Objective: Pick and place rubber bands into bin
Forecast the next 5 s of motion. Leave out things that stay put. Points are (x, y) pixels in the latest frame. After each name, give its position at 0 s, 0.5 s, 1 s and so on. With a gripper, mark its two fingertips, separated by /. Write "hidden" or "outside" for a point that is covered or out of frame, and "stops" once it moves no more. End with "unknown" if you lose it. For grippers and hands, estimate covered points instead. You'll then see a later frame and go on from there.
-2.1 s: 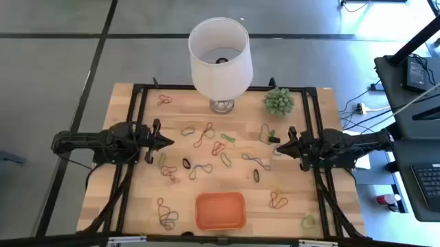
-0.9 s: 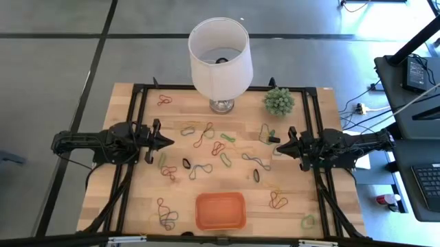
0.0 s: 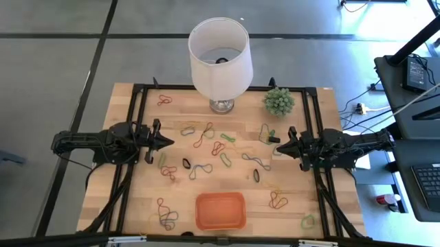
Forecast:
robot's right gripper: (277, 151)/(277, 149) (278, 147)/(278, 147) (269, 128)/(269, 127) (263, 134)/(263, 133) (251, 145)/(251, 144) (256, 158)/(259, 155) (258, 163)/(263, 159) (261, 163)/(261, 163) (262, 156)/(262, 156) (239, 174)/(239, 174) (214, 206)/(214, 206)

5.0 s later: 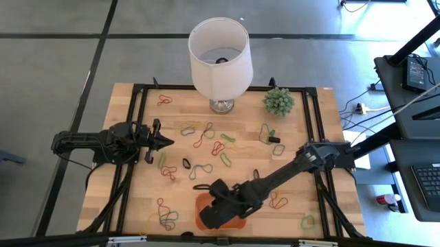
robot's left gripper: (175, 143)/(175, 143) (175, 143)/(175, 143) (175, 143)/(174, 143) (175, 143)/(174, 143) (175, 143)/(175, 143) (175, 143)/(175, 143) (175, 143)/(175, 143) (175, 143)/(175, 143) (175, 142)/(174, 142) (175, 140)/(175, 140) (182, 138)/(182, 138)
robot's right gripper: (214, 206)/(214, 206) (218, 209)/(218, 209) (218, 209)/(218, 208) (214, 212)/(219, 208) (231, 200)/(233, 197) (259, 174)/(259, 174) (276, 163)/(276, 163) (276, 159)/(276, 159) (275, 153)/(275, 153) (273, 149)/(274, 149) (269, 154)/(269, 154)

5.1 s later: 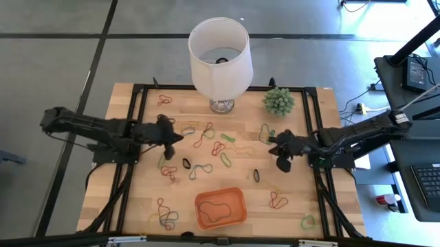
green rubber band: (162, 161) (162, 161) (162, 161) (162, 161) hidden hidden hidden hidden (224, 215) stops
robot's left gripper: (184, 138)/(184, 138) (172, 145)/(173, 147) (161, 151)/(166, 154) (160, 159)/(163, 161) (176, 156)/(176, 156) (211, 176)/(211, 176) (221, 205)/(221, 205) (221, 204)/(223, 210) (224, 188)/(225, 188) (211, 171)/(211, 172) (190, 156)/(190, 156)
robot's right gripper: (269, 152)/(269, 152) (271, 151)/(271, 151) (269, 152)/(269, 152) (267, 147)/(267, 147) (267, 144)/(267, 144) (268, 145)/(268, 145) (270, 148)/(270, 148) (270, 149)/(270, 149) (270, 149)/(270, 149) (266, 143)/(266, 143) (268, 138)/(268, 138)

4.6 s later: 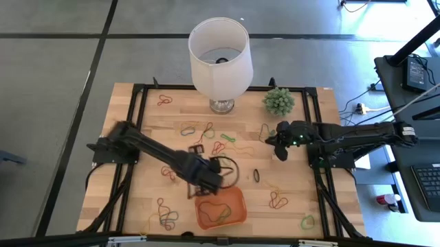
robot's left gripper: (205, 168)/(205, 169) (188, 154)/(188, 154) (184, 149)/(184, 149) (190, 149)/(190, 149) (188, 150)/(188, 150) (183, 159)/(183, 159) (182, 162)/(182, 162) stops
robot's right gripper: (265, 142)/(265, 142) (270, 137)/(270, 137) (272, 143)/(277, 138) (280, 142)/(280, 141) (282, 147)/(282, 147) (244, 187)/(244, 187) (233, 215)/(233, 215) (238, 226)/(238, 226) (230, 219)/(230, 219) (226, 218)/(231, 215) (211, 211)/(218, 206)

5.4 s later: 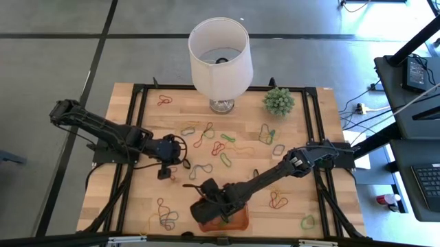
robot's left gripper: (181, 163)/(181, 163) (181, 165)/(181, 165) (181, 164)/(181, 164) (183, 159)/(183, 159) (187, 146)/(188, 146) (181, 128)/(185, 131) (172, 102)/(178, 104) (165, 97)/(171, 98) (166, 105)/(171, 106) (166, 105)/(166, 105) (164, 104)/(164, 104)
robot's right gripper: (202, 202)/(208, 198) (202, 197)/(206, 195) (224, 185)/(226, 183) (244, 171)/(244, 171) (262, 170)/(262, 170) (262, 164)/(262, 164) (254, 147)/(254, 147) stops

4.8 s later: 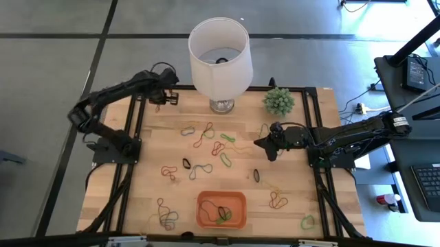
red rubber band: (159, 105) hidden (216, 163) (221, 193) hidden (211, 211) stops
robot's left gripper: (161, 102)/(161, 103) (183, 116)/(183, 116) (223, 159)/(223, 159) (220, 195)/(220, 195) (213, 208)/(213, 208) (212, 203)/(213, 208) (210, 183)/(210, 184) (191, 174)/(191, 174) (174, 155)/(174, 155) (172, 145)/(172, 145) (172, 145)/(172, 145)
robot's right gripper: (254, 143)/(254, 142) (254, 148)/(254, 148) (255, 153)/(255, 153) (257, 156)/(257, 156) (258, 157)/(258, 156) (258, 157)/(258, 156) (258, 157)/(258, 157) (265, 162)/(265, 162) (260, 168)/(260, 168) (257, 175)/(258, 175) (257, 176)/(257, 176)

